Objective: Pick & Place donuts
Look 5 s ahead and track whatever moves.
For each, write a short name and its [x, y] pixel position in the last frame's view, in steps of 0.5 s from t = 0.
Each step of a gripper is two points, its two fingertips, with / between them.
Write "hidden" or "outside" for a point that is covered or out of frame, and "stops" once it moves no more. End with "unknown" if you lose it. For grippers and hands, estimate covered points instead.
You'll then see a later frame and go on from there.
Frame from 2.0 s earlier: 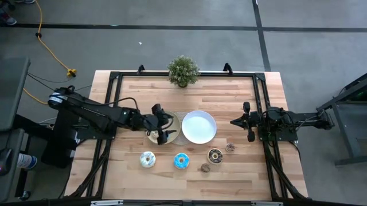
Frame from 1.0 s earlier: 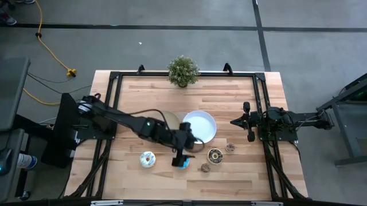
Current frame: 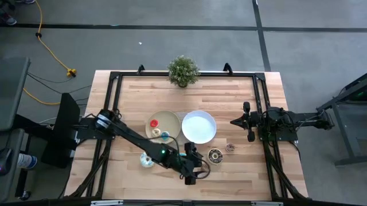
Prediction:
small brown donut: [205, 168] [205, 168] [205, 168] [205, 168] [205, 168] [205, 168] [205, 168] [205, 168] [205, 168] [205, 166] [203, 159]
robot's left gripper: [204, 157]/[204, 171] [203, 161]/[205, 175] [205, 164]/[206, 177] [204, 160]/[206, 173] [206, 164]/[206, 176] [206, 162]/[207, 175] [206, 162]/[207, 174] [206, 163]/[207, 173] [206, 164]/[207, 172] [206, 162]/[207, 171] [206, 156]/[207, 165]

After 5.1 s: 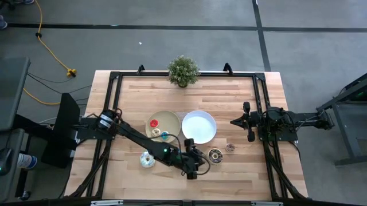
small brown donut: [203, 158] [188, 148] [176, 134] [169, 126] [162, 118] stops
robot's left gripper: [203, 154]/[204, 163] [190, 142]/[191, 151] [176, 130]/[178, 138] [167, 117]/[171, 123] [162, 115]/[166, 120] [160, 115]/[165, 120] [161, 115]/[165, 121] [160, 113]/[166, 120] [162, 112]/[168, 120] [165, 112]/[171, 121] [166, 108]/[171, 117]

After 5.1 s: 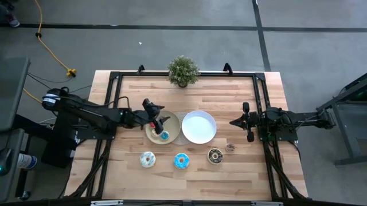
robot's left gripper: [166, 107]/[170, 116] [166, 111]/[168, 122] [161, 123]/[161, 134] [154, 129]/[152, 141] [144, 138]/[141, 149] [145, 141]/[143, 153] [144, 149]/[145, 160] [144, 149]/[146, 159] stops

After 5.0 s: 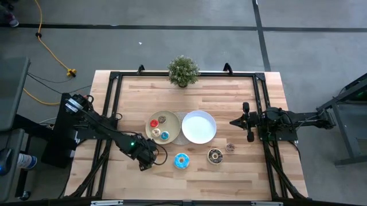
white donut with blue drizzle: [147, 159] hidden hidden hidden hidden hidden hidden [173, 156] [179, 149] [188, 136] [191, 125]
robot's left gripper: [146, 148]/[148, 159] [145, 148]/[148, 158] [146, 148]/[148, 159] [145, 150]/[147, 160] [146, 153]/[148, 159] [147, 155]/[148, 160] [152, 159]/[153, 163] [167, 157]/[167, 162] [182, 142]/[181, 147] [191, 131]/[191, 136] [194, 121]/[195, 125]

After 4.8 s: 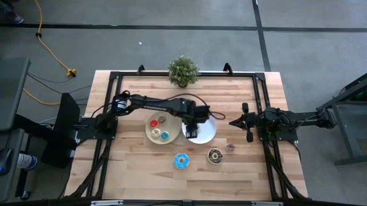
robot's left gripper: [195, 123]/[195, 127] [195, 119]/[195, 123] [191, 120]/[191, 125] [191, 117]/[191, 125] [190, 113]/[191, 124] [191, 109]/[192, 120] [193, 105]/[194, 114] [189, 105]/[189, 106] [185, 112]/[185, 112] [177, 112]/[177, 112] [162, 109]/[162, 109]

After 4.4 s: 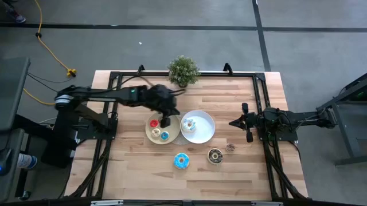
robot's left gripper: [180, 113]/[180, 113] [167, 109]/[167, 109] [149, 110]/[149, 110] [142, 111]/[142, 111] [142, 114]/[142, 114] [144, 121]/[144, 121] [145, 124]/[145, 124] [146, 122]/[146, 122] stops

